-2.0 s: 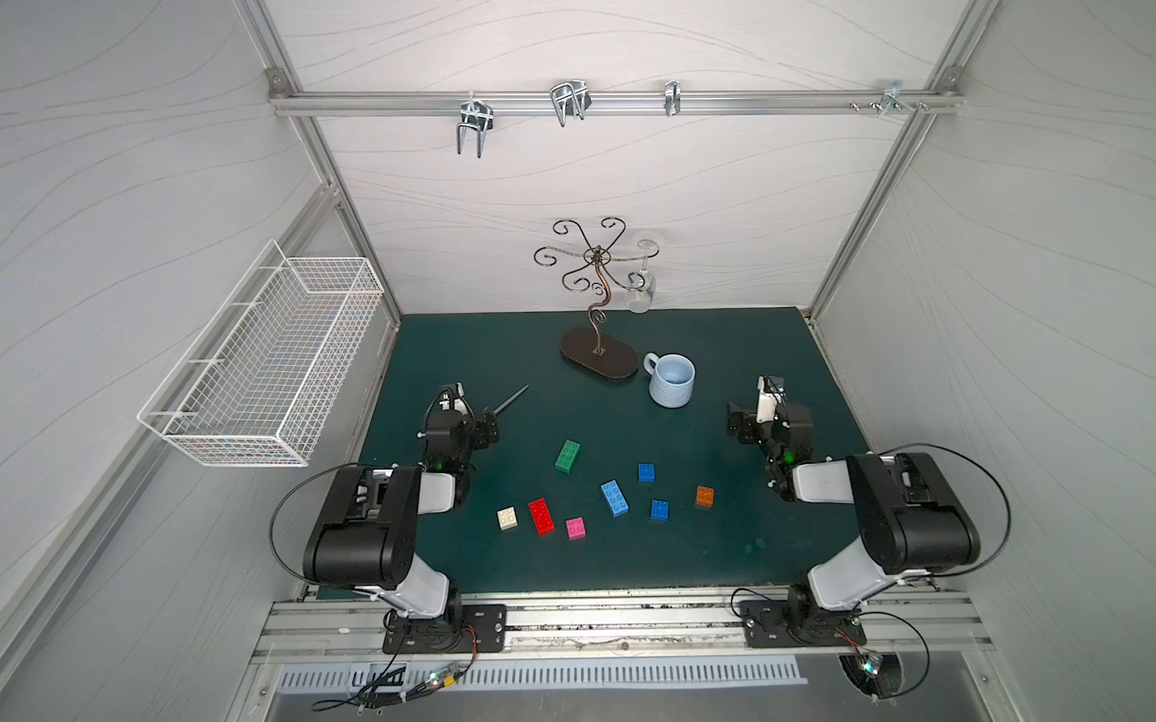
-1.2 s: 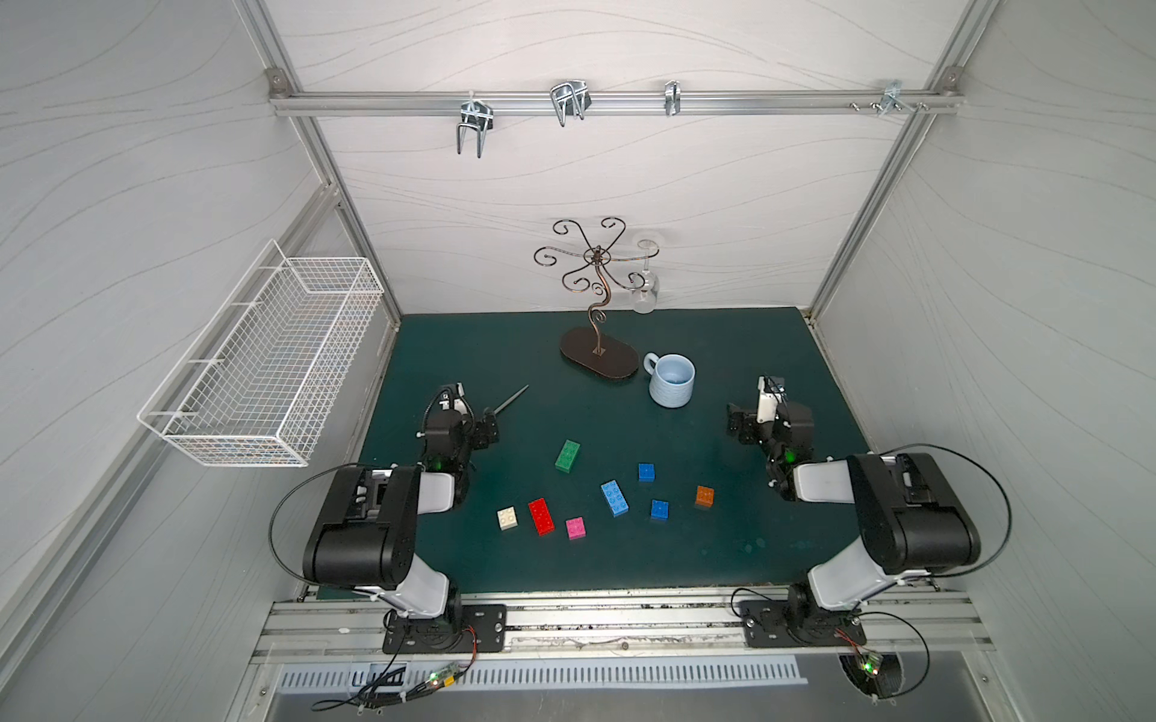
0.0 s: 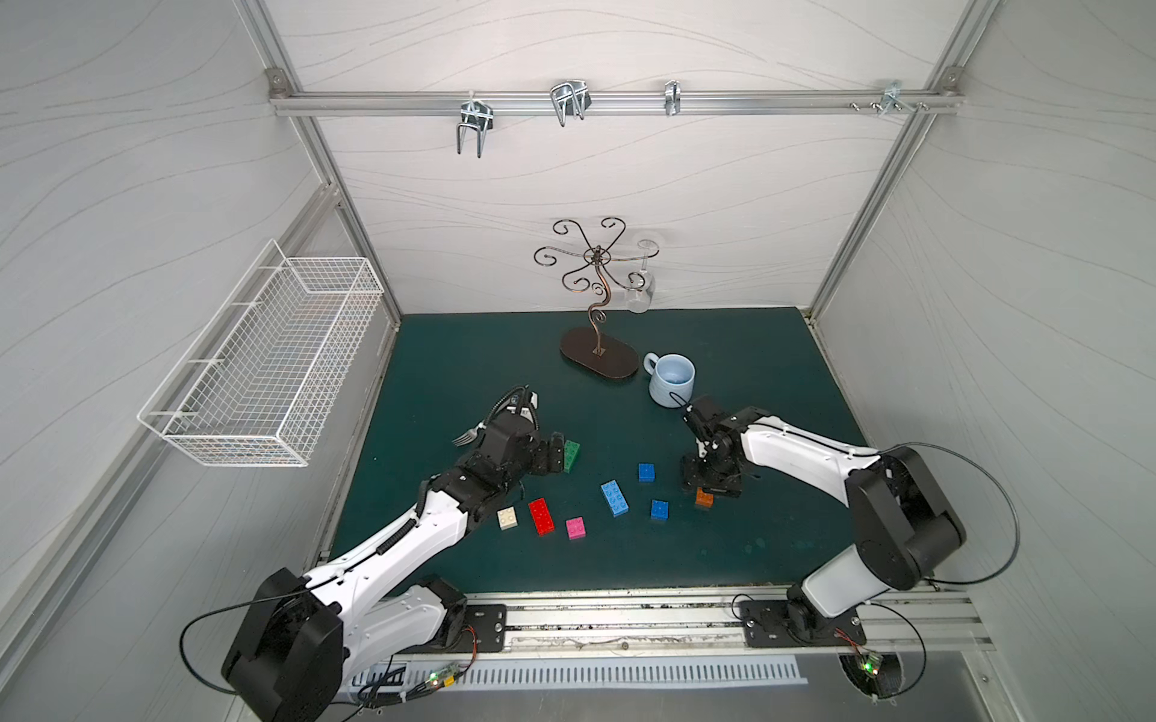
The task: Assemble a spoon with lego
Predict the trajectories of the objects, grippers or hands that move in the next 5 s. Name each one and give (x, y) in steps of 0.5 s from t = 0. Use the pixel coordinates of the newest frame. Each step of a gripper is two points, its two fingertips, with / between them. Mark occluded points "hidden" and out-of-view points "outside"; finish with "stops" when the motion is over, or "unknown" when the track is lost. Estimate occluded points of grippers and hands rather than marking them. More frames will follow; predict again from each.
orange square brick: (704, 496) (693, 468) (671, 440) (655, 442) (654, 449) hidden hidden hidden (654, 449) stops
blue square brick: (659, 511) (659, 511) (659, 511) (659, 511) (659, 511) (659, 511) (659, 511) (661, 503) (667, 466) (664, 454) (659, 449)
left gripper: (542, 462)/(560, 460) (544, 466)/(563, 465) (547, 469)/(567, 469) (549, 473)/(569, 473) (549, 473)/(569, 473) (547, 473)/(567, 473) (548, 478)/(568, 480) (550, 480)/(570, 482) (555, 486)/(575, 491) stops
right gripper: (688, 486)/(715, 491) (682, 462)/(704, 465) (662, 436)/(682, 438) (646, 436)/(667, 438) (642, 445)/(667, 447) (643, 464)/(669, 465) (646, 500)/(670, 501) (650, 498)/(671, 498) (656, 464)/(678, 461) (654, 453)/(675, 449) (649, 447)/(670, 444)

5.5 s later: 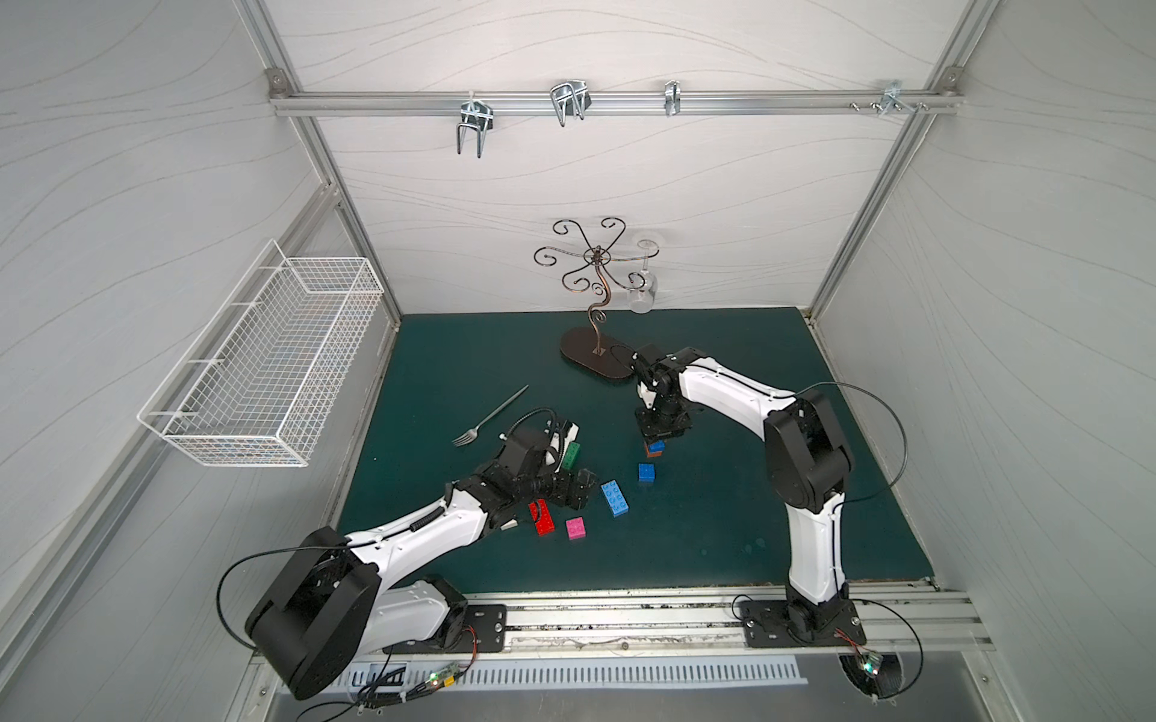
blue square brick: (647, 473) (647, 473) (647, 473) (647, 473) (647, 473) (647, 473) (647, 477) (648, 475) (656, 466) (657, 453) (654, 440)
right gripper: (645, 442)/(665, 439) (643, 441)/(665, 439) (641, 440)/(665, 439) (641, 440)/(665, 439) (640, 451)/(663, 449) (632, 473)/(657, 471) (638, 471)/(657, 469) (638, 471)/(659, 469) (645, 465)/(666, 462) (647, 451)/(668, 449) (645, 437)/(665, 435)

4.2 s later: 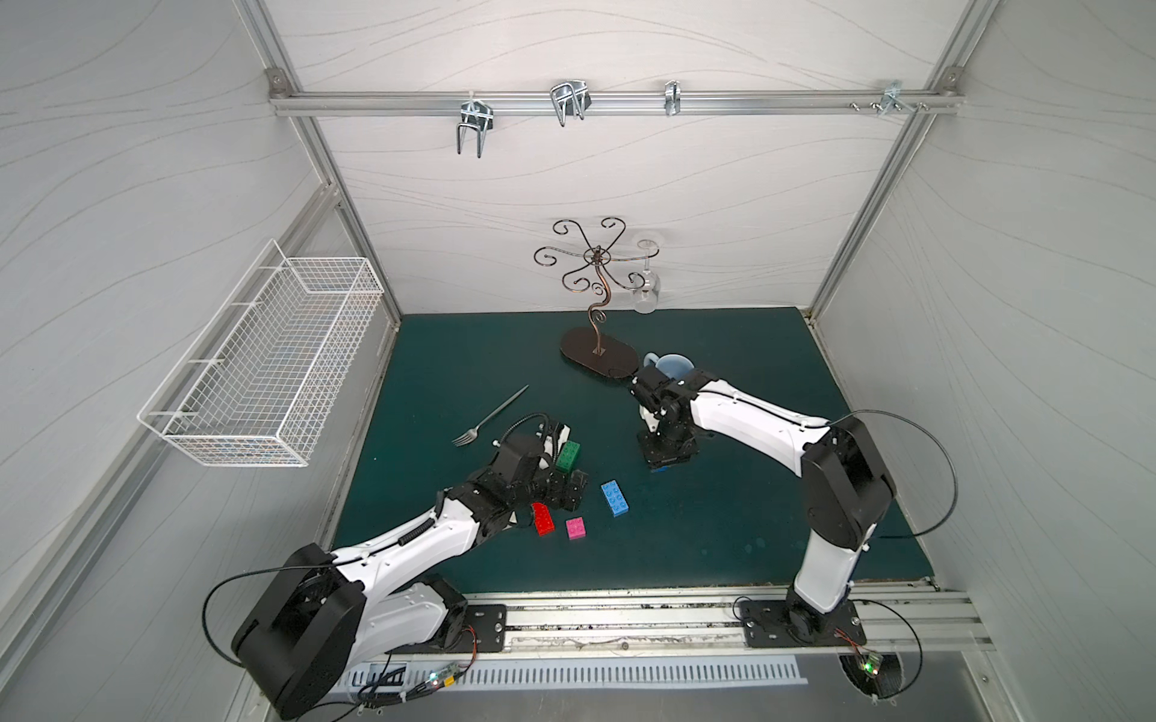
left gripper: (560, 493)/(580, 498) (560, 494)/(579, 499) (560, 495)/(578, 500) (560, 495)/(578, 500) (560, 495)/(578, 500) (559, 496)/(577, 500) (557, 497)/(575, 501) (556, 499)/(574, 503) (551, 502)/(571, 505) (544, 507)/(565, 509) (535, 515)/(556, 516)
right gripper: (648, 460)/(670, 457) (646, 446)/(667, 443) (645, 438)/(665, 436) (644, 440)/(664, 437) (643, 440)/(663, 437) (643, 446)/(664, 442) (643, 449)/(665, 445) (640, 452)/(664, 450) (627, 466)/(651, 469) (605, 495)/(627, 496) (607, 499)/(629, 495)

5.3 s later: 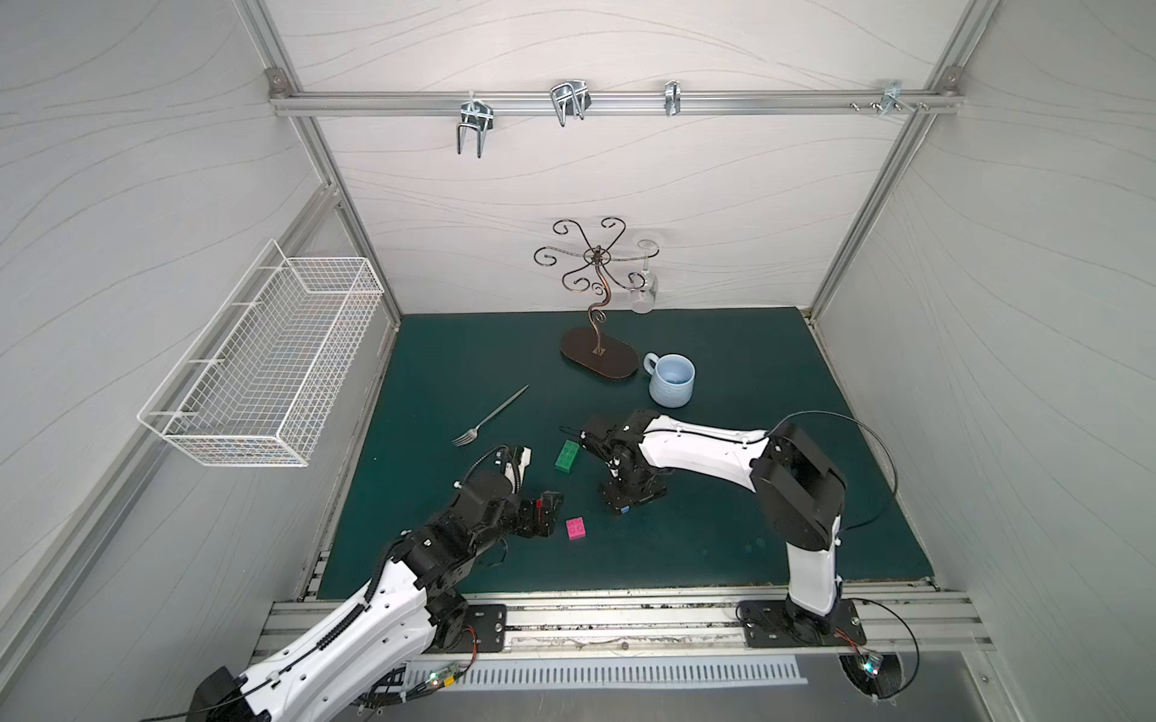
light blue long brick: (618, 496) (621, 489) (618, 487) (609, 487) (622, 474) (645, 451) (662, 434) stops
right gripper: (609, 502)/(630, 495) (625, 500)/(632, 482) (607, 493)/(627, 480) (596, 491)/(618, 479) (610, 478)/(631, 467) (632, 453)/(654, 444) (649, 434)/(671, 427) stops

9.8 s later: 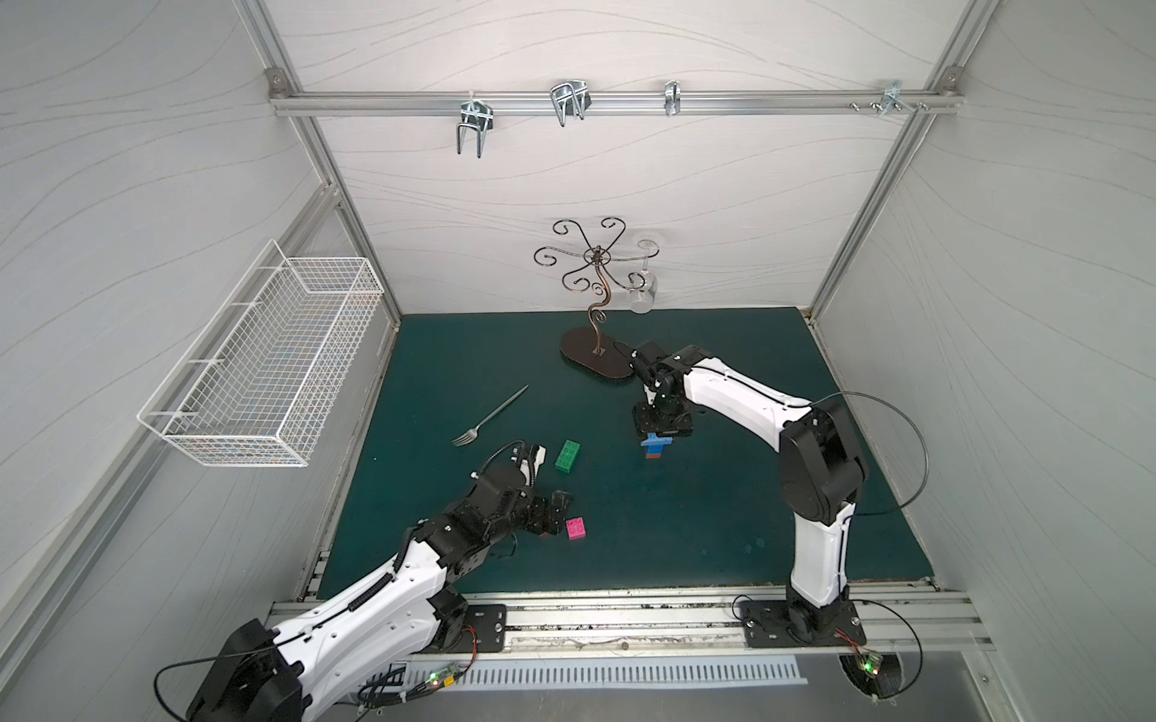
pink square brick: (576, 529) (576, 529) (576, 529) (576, 529) hidden hidden hidden hidden hidden hidden (620, 439)
left gripper: (542, 516)/(564, 518) (549, 516)/(569, 519) (555, 516)/(574, 519) (562, 516)/(580, 520) (566, 524)/(589, 529) (564, 526)/(585, 531) (564, 527)/(583, 532) (564, 527)/(583, 532) (564, 497)/(581, 505) (575, 460)/(590, 469) (604, 438)/(620, 446)
right gripper: (641, 437)/(665, 431) (641, 437)/(667, 433) (641, 438)/(670, 434) (641, 439)/(672, 435) (655, 425)/(685, 423) (662, 421)/(691, 419) (664, 418)/(693, 417) (668, 417)/(695, 417) (683, 409)/(708, 421) (695, 411)/(717, 430) (689, 420)/(708, 442)

